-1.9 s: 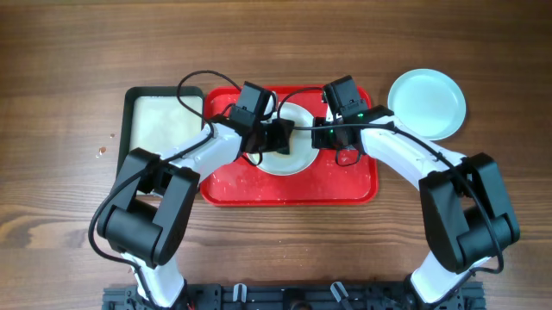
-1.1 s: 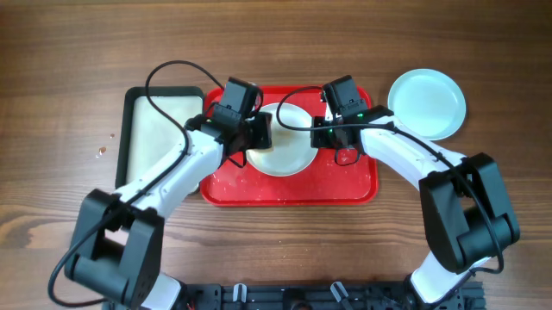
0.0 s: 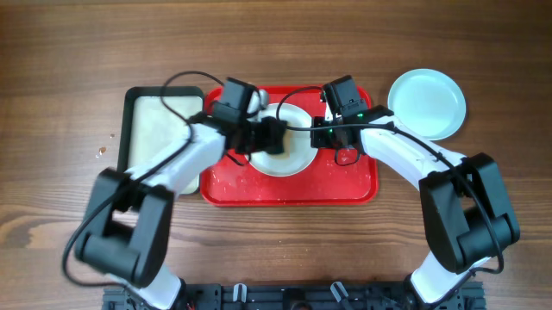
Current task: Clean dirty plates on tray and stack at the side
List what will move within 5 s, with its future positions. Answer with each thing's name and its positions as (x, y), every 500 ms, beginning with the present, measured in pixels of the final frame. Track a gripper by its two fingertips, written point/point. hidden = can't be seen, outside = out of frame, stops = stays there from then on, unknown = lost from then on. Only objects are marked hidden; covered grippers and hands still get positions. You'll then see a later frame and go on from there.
green and yellow sponge: (278, 139) (194, 127) (180, 139) (166, 152) (153, 164) stops
robot's left gripper: (280, 140)/(280, 140) (191, 125)/(191, 125) (152, 151)/(152, 151) (141, 169)/(165, 154) (117, 142)/(154, 119) stops

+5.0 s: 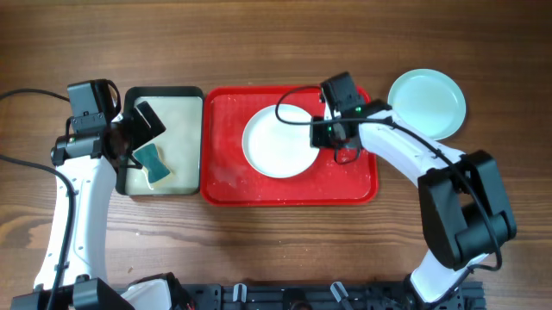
white plate: (280, 141) (275, 121) (253, 115) (219, 90) (187, 91) (160, 93) (155, 77) (149, 77) (151, 78) (153, 81) (158, 95)
robot's right gripper: (317, 137)/(317, 137) (314, 118)/(315, 118) (290, 107)/(290, 107) (257, 80)/(258, 80) (225, 84)/(225, 84) (190, 69)/(191, 69) (182, 57)/(182, 56) (174, 55)/(175, 55) (174, 55)/(175, 55) (176, 59)/(176, 59) (180, 63)/(180, 62)

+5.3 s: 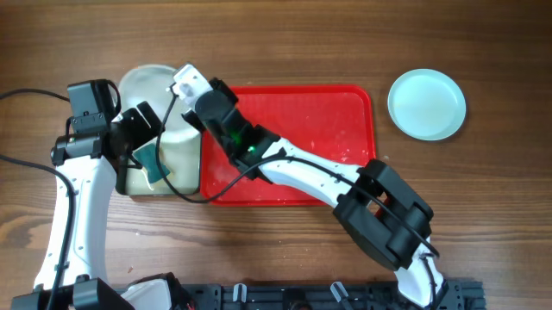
white plate: (160, 103) (200, 85) (297, 65) (362, 80) (428, 96) (426, 100) stops
robot's right gripper: (191, 80)/(191, 80) (243, 65)/(244, 65) (344, 56)/(344, 56) (443, 70)/(443, 70) (469, 109)/(469, 109) (446, 107)/(476, 121) (364, 87)/(395, 94) (314, 120)/(350, 117) (309, 102)/(348, 97) (308, 95)/(346, 91) (309, 91)/(349, 86)

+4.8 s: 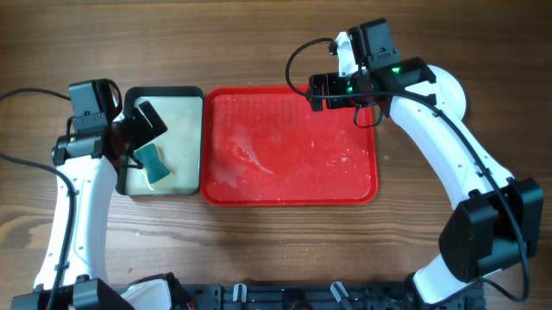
robot's left gripper: (119, 142)/(157, 118) (119, 142)/(157, 118) (119, 142)/(157, 118) (119, 142)/(156, 119) (119, 142)/(157, 118) (119, 142)/(157, 119) (119, 142)/(156, 119) (119, 142)/(156, 118) (119, 141)/(156, 118) (81, 133)/(127, 107) (87, 165)/(139, 145)
robot's right gripper: (308, 95)/(346, 91) (327, 73)/(372, 63) (411, 88)/(474, 81) (423, 146)/(478, 141) (404, 153)/(455, 144) (387, 160)/(431, 156) stops

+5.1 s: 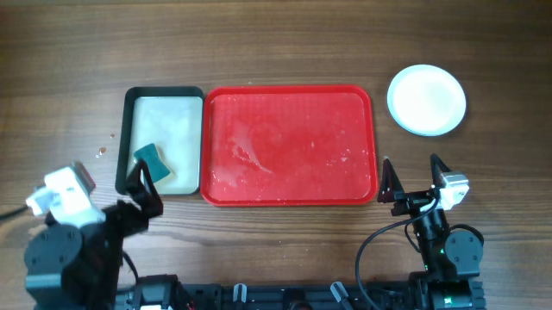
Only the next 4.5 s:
robot's left gripper: (89, 180)/(141, 160) (97, 228)/(151, 219) (106, 213)/(158, 205) (102, 164)/(158, 174) (131, 147)/(182, 160) (146, 148)/(192, 158) (156, 160)/(197, 161) stops

